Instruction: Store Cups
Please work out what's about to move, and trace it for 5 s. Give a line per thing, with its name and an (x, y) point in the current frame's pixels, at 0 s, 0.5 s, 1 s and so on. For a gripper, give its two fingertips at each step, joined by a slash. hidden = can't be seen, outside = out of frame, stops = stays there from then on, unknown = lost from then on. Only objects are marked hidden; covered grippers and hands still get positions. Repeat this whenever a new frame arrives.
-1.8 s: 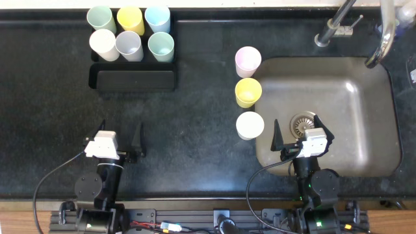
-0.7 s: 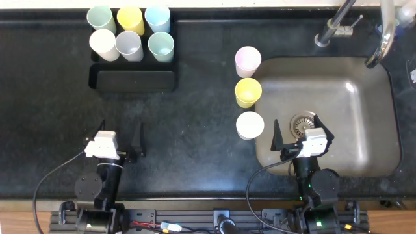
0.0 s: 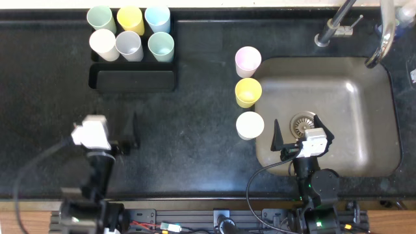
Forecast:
pink cup: (248, 62) (248, 62) (248, 62) (245, 62) (243, 63) (189, 62) (100, 61) (93, 67) (97, 69) stops
left gripper: (95, 108)/(135, 110) (118, 38)/(161, 36) (220, 52)/(243, 62) (224, 56)/(240, 62) (229, 59)/(236, 63) (178, 61)/(182, 63) (90, 62)/(95, 63) (83, 67)/(87, 68) (87, 69)/(92, 70) (83, 64)/(102, 68) (172, 58)/(196, 67)

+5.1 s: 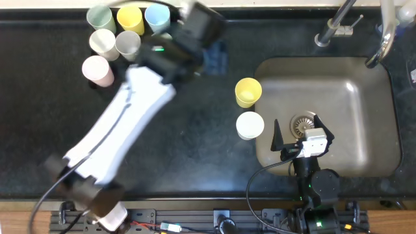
yellow cup: (248, 92) (248, 92) (237, 89) (185, 73) (133, 57) (121, 64) (120, 72) (124, 71) (127, 71) stops
left gripper: (195, 57)/(219, 68) (214, 73)/(234, 83) (219, 83)/(235, 92) (172, 73)/(182, 79) (124, 63)/(129, 65) (113, 70)/(117, 72) (113, 76)/(118, 78) (116, 75)/(122, 77) (118, 74)/(125, 77) (112, 85)/(129, 87) (105, 98)/(132, 100)

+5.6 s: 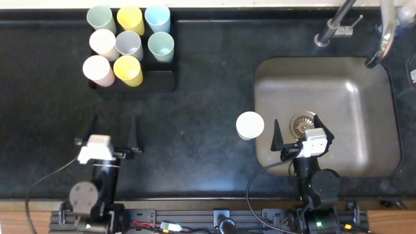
white cup: (250, 125) (250, 125) (250, 125) (250, 125) (250, 125) (250, 125) (250, 125) (241, 116) (196, 74) (171, 69) (165, 72)
left gripper: (96, 114)/(136, 115) (104, 117)/(142, 121) (109, 118)/(146, 124) stops
right gripper: (276, 119)/(316, 115) (276, 119)/(316, 115) (278, 118)/(317, 114) (282, 115)/(320, 111) (280, 113)/(316, 105) (260, 122)/(291, 117) (253, 122)/(275, 117) (248, 113)/(253, 110) (208, 73)/(213, 70) (178, 69)/(184, 67) (171, 72)/(177, 69)

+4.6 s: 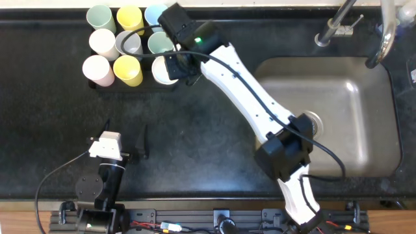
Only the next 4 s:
white cup: (166, 70) (165, 72) (163, 73) (161, 74) (157, 75) stops
right gripper: (173, 70)/(178, 68) (170, 72)/(176, 69) (168, 74)/(174, 70) (167, 70)/(180, 65) (168, 63)/(190, 54) (247, 98)/(276, 86) (280, 109)/(322, 107) (271, 120)/(313, 109) (266, 123)/(305, 113)

